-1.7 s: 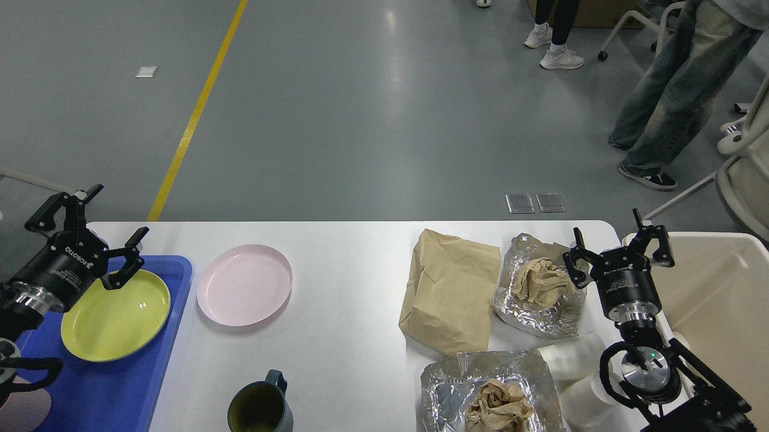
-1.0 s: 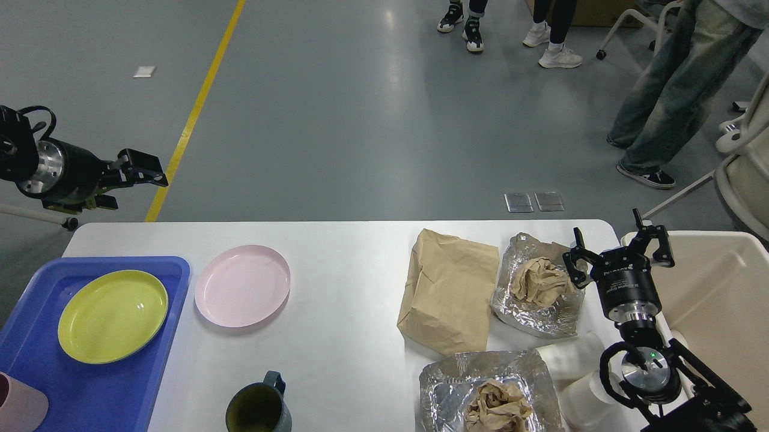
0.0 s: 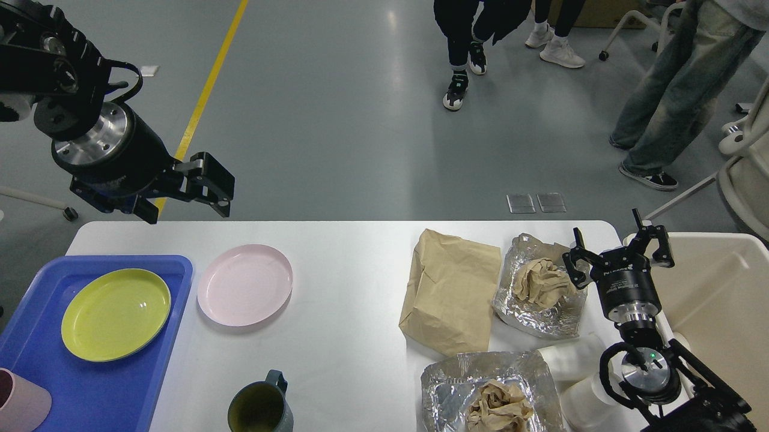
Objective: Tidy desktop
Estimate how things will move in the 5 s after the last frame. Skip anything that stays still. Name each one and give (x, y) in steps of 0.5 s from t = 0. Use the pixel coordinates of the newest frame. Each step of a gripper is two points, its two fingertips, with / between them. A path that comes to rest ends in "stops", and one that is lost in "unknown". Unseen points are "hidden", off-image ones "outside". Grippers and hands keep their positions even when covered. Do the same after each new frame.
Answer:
dark teal mug: (260, 407) (260, 407) (260, 407) (260, 407) (260, 407) (261, 407) (256, 395) (224, 337) (179, 250) (101, 234) (59, 317)
robot's left gripper: (230, 207)/(165, 213) (246, 266)/(176, 280) (271, 360)/(208, 372) (261, 398)/(204, 404) (272, 413)/(224, 419) (253, 415)/(241, 416) (242, 414)/(242, 414) (199, 348)/(199, 348) (151, 243)/(151, 243) (81, 236)/(81, 236) outside

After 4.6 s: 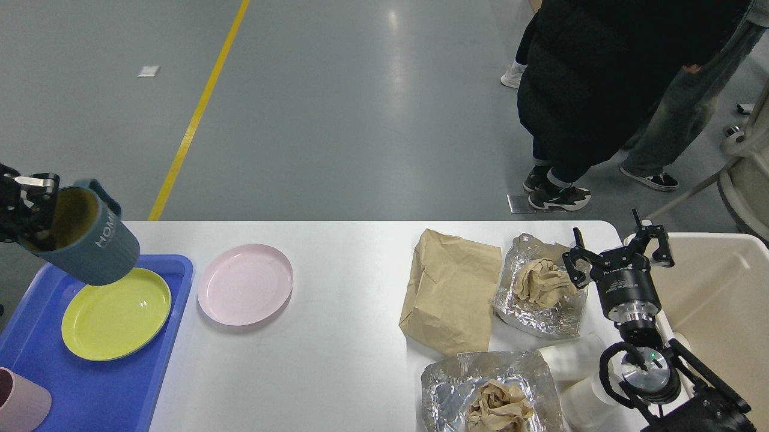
dark teal mug: (83, 234) (52, 340) (64, 377) (81, 388) (85, 400) (90, 408) stops
robot's left gripper: (58, 242)/(58, 242) outside (33, 396)/(33, 396) (65, 405)/(65, 405) (87, 404)/(33, 429) (76, 400)/(13, 428) (59, 357)/outside (121, 234)/(41, 244) (205, 221)/(126, 236) (217, 236)/(152, 258) (217, 262)/(179, 301)

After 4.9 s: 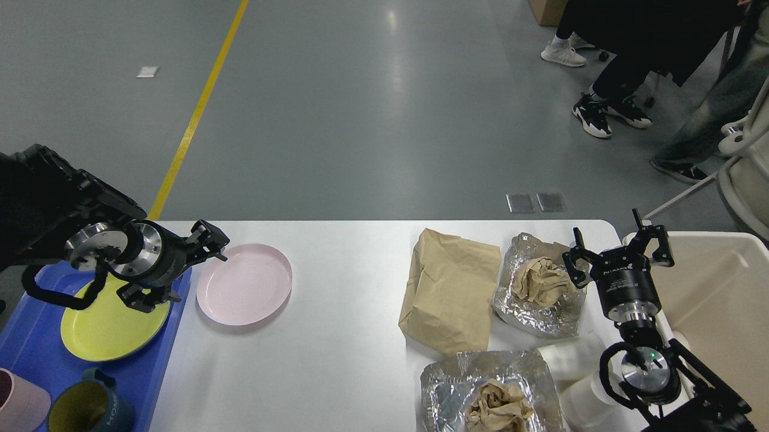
pink plate: (245, 284) (245, 284) (245, 284) (245, 284) (245, 284) (245, 283) (243, 275) (254, 251) (210, 227) (157, 250) (107, 289)
robot's left gripper: (221, 257)/(179, 293) (227, 278)/(202, 319) (226, 294)/(204, 332) (227, 305)/(216, 328) (226, 313)/(221, 325) (222, 323)/(222, 323) (223, 320)/(223, 320) (196, 284)/(196, 284) (176, 260)/(176, 260) (18, 279)/(18, 279) (43, 331)/(43, 331)

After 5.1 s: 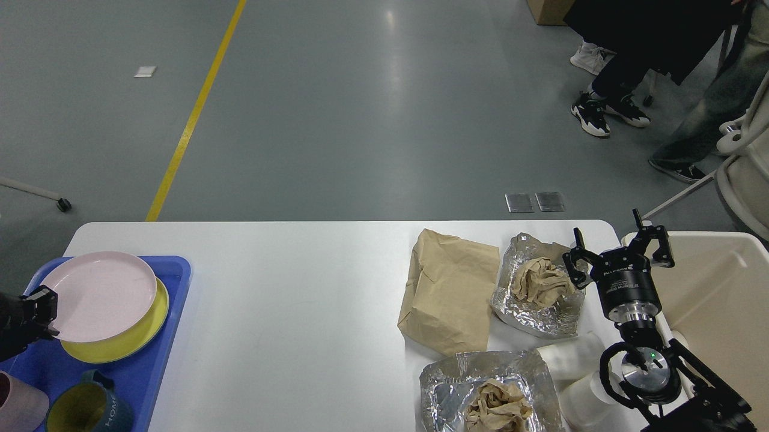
pink plate: (97, 296) (105, 306) (114, 313) stops
robot's left gripper: (47, 331)/(47, 331) (63, 317)/(31, 352) (67, 306)/(28, 350) (60, 189)/(38, 237) (126, 95)/(167, 139) (134, 160)/(188, 181) (141, 185)/(195, 201) (154, 188)/(206, 204) (140, 207)/(196, 219) stops

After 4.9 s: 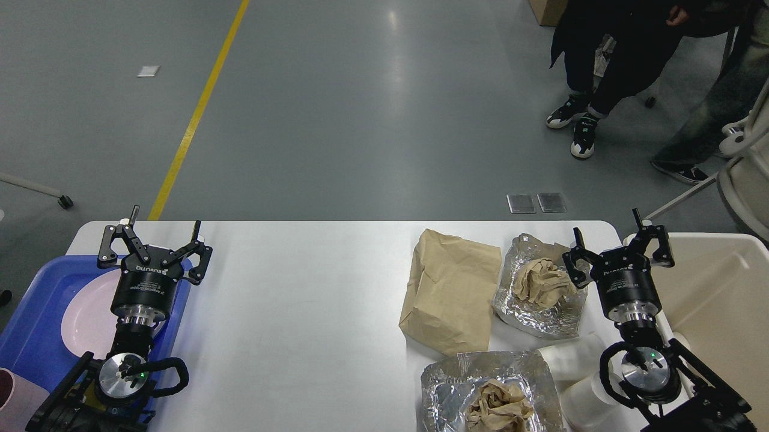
robot's right gripper: (631, 207)/(578, 225) (631, 207)/(578, 225) (636, 190)/(582, 207) (654, 190)/(599, 209) (631, 205)/(581, 226) (631, 186)/(578, 209) (600, 146)/(579, 192) (548, 146)/(578, 179) (556, 185)/(620, 191) (576, 229)/(652, 228) (501, 214)/(565, 222)

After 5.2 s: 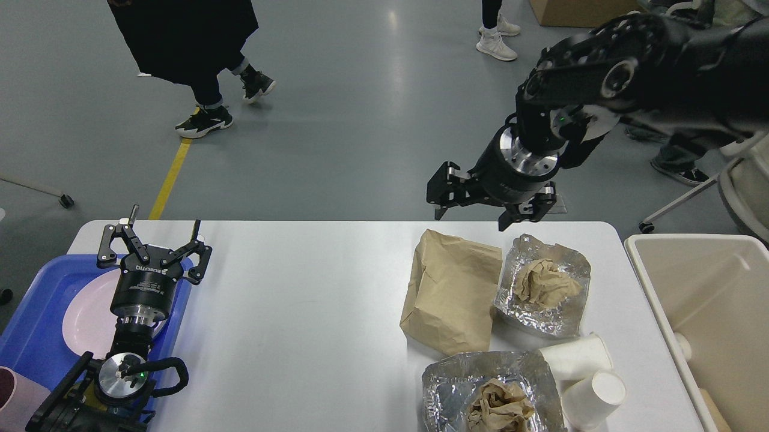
brown paper bag: (451, 292) (451, 292) (451, 292) (449, 293) (443, 294) (431, 287) (423, 259) (506, 217) (620, 194) (745, 237) (758, 286)
robot's right gripper: (442, 216)/(501, 225) (399, 267)/(446, 273) (404, 284)/(449, 292) (408, 296)/(451, 304) (430, 313)/(430, 313) (416, 307)/(416, 307) (408, 263)/(408, 263) (505, 190)/(505, 190) (613, 178)/(613, 178) (745, 231)/(745, 231) (755, 297)/(755, 297)

